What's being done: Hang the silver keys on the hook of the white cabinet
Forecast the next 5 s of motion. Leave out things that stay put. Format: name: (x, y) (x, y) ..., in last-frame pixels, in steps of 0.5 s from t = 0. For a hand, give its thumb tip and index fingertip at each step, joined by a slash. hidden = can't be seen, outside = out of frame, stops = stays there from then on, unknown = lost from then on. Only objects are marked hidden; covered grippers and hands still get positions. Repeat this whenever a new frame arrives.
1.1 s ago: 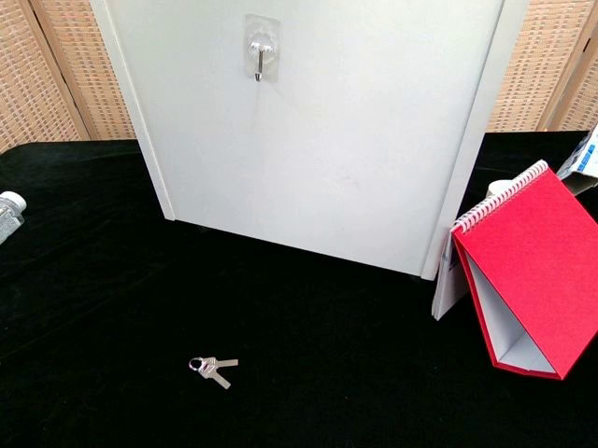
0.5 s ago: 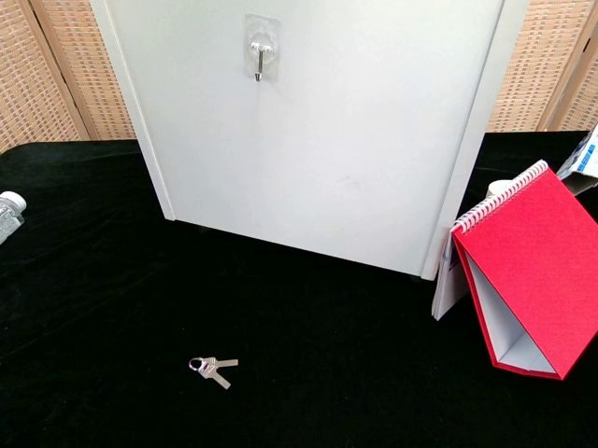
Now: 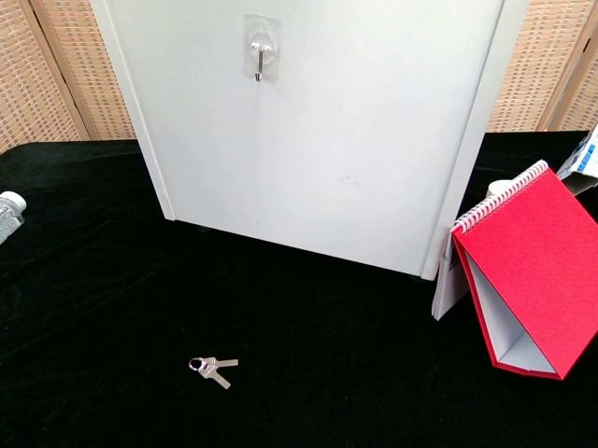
silver keys on a ring: (212, 369) (212, 369) (212, 369) (212, 369) (212, 369) (212, 369) (215, 366) (218, 338) (220, 243) (217, 143) (239, 95)
five-fingered robot hand: outside outside (130, 350)/(148, 331) (172, 372)/(189, 354) (186, 376)/(202, 361) (192, 371)/(203, 361) (199, 360)/(206, 354) (203, 327)/(209, 323) (204, 237)/(211, 234) (200, 131)/(207, 127) (223, 79)/(231, 77)

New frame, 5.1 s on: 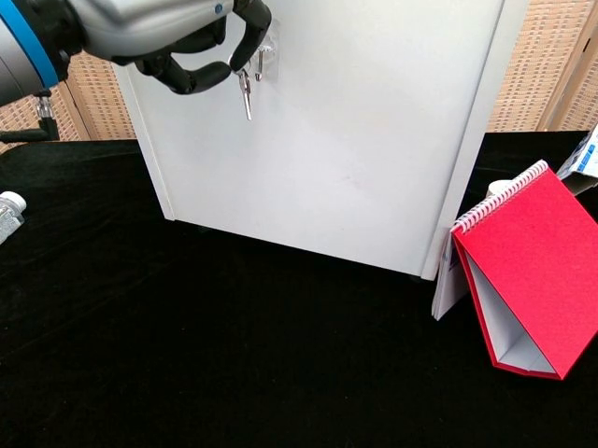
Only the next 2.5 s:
silver keys on a ring: (244, 86) (257, 93) (257, 92) (252, 98) (260, 105) (259, 105)
five-fingered robot hand: (228, 69)/(235, 67) (243, 78)/(249, 77) (242, 78)/(249, 77) (230, 101)/(249, 74) (218, 66)/(214, 46) outside

